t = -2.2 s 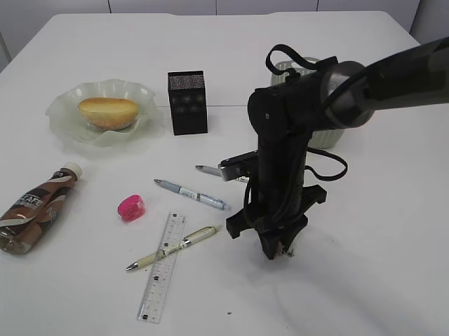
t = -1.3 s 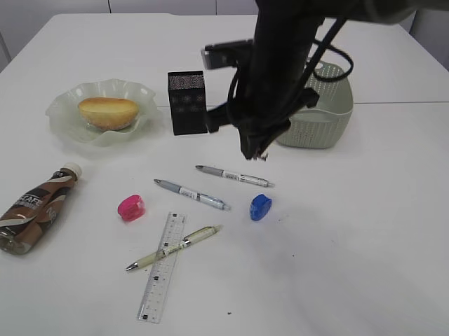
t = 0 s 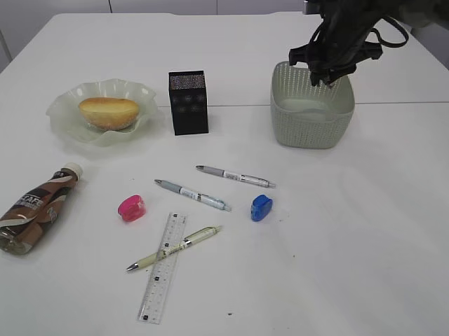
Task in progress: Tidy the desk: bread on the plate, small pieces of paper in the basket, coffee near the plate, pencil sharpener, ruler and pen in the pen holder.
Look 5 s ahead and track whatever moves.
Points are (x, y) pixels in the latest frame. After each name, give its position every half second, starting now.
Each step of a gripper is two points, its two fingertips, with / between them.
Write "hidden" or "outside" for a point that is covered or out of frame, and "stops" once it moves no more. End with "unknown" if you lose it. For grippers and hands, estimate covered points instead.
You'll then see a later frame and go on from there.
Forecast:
brown coffee bottle: (38, 209) (38, 209) (38, 209) (38, 209) (38, 209) (38, 209) (38, 210) (38, 212) (37, 209) (25, 189) (9, 169)
robot's left gripper: outside outside outside outside (3, 150)/(39, 159) (15, 180)/(49, 186) (32, 195)/(65, 200) (36, 209)/(67, 214) (41, 211)/(60, 214) (30, 173)/(51, 174) outside/(15, 164)
robot's right gripper: (314, 82)/(326, 80) (311, 79)/(333, 77) (328, 46)/(353, 45) (362, 22)/(392, 23) outside/(436, 4) (412, 31)/(448, 35) (412, 38)/(447, 42) stops

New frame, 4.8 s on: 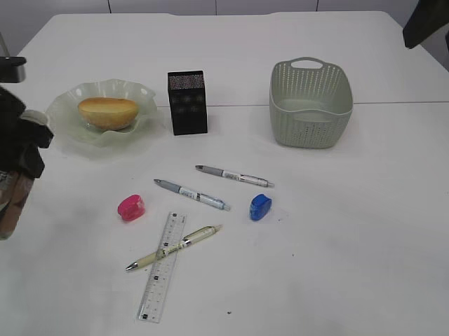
brown coffee bottle: (15, 178) (2, 160) (26, 136) (50, 131) (63, 143) (65, 147) stops
robot's left gripper: (12, 170)/(35, 171) outside/(10, 133) (16, 87)/(38, 88) (48, 121)/(67, 121) (61, 135)/(79, 136) (62, 132)/(80, 132) (63, 133)/(81, 133) (61, 128)/(88, 129) (53, 106)/(82, 107) (20, 72)/(53, 72) outside/(9, 85)

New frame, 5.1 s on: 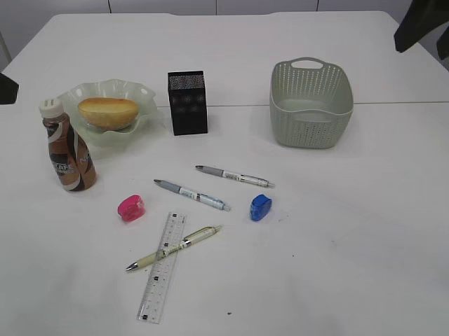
pink pencil sharpener: (130, 208) (130, 208) (130, 208) (130, 208) (130, 209) (128, 209) (142, 173) (169, 116) hidden hidden hidden
robot's left gripper: outside/(9, 91) (62, 145)/(88, 161) (120, 173)/(138, 190) (124, 195)/(139, 212) (127, 205)/(141, 222) (129, 212)/(134, 218) (144, 181)/(152, 185) (171, 122)/(180, 122) (193, 44)/(202, 45) (189, 60)/(197, 60) (191, 71)/(198, 71)

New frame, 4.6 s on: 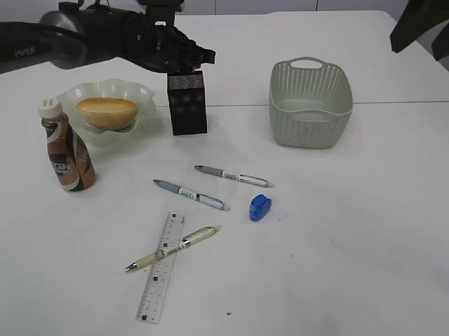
robot's left gripper: (191, 62)/(199, 62) (191, 72)/(199, 72) (188, 68)/(196, 69) (185, 66)/(194, 67) (183, 74)/(200, 75) (174, 62)/(193, 63) (145, 65)/(167, 67) (200, 94)/(221, 100) (231, 108)/(254, 116) (235, 164)/(256, 174) (238, 197)/(260, 209)
robot's right gripper: (399, 42)/(433, 49) (398, 42)/(432, 49) (398, 42)/(432, 49) (398, 42)/(432, 49) (398, 42)/(432, 49) (398, 42)/(432, 49) (391, 41)/(424, 49) (388, 40)/(421, 49) (400, 44)/(434, 50) (388, 80)/(420, 83) (418, 74)/outside

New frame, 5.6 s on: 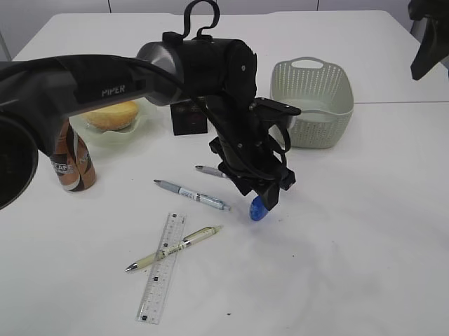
blue pencil sharpener: (260, 207) (260, 207) (260, 207) (259, 206) (256, 203) (250, 192) (231, 158) (199, 104) (198, 62) (201, 56) (197, 64)
robot's left gripper: (253, 193)/(274, 205) (253, 202)/(274, 214) (255, 201)/(275, 213) (258, 206)/(273, 215) (258, 208)/(266, 213) (253, 192)/(262, 197) (237, 160)/(246, 163) (193, 98)/(202, 100) (198, 48)/(207, 49) (201, 59)/(209, 60) (192, 52)/(200, 53)
robot's right gripper: (417, 74)/(448, 78) (417, 74)/(448, 78) (417, 74)/(448, 78) (417, 74)/(448, 78) (417, 69)/(448, 74) (418, 57)/outside stops

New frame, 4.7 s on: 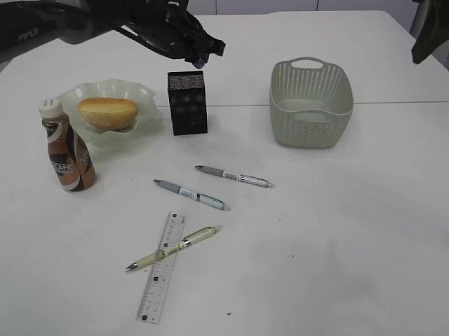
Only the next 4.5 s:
blue pencil sharpener: (199, 61) (196, 65) (194, 66) (191, 71) (191, 75) hidden hidden hidden hidden hidden
robot's left gripper: (198, 54)/(206, 56) (192, 58)/(200, 59) (193, 61)/(201, 62) (187, 61)/(195, 62) (189, 71)/(198, 72) (186, 71)/(202, 73) (180, 66)/(197, 67) (155, 72)/(173, 74) (154, 77)/(175, 75) (123, 90)/(146, 89)

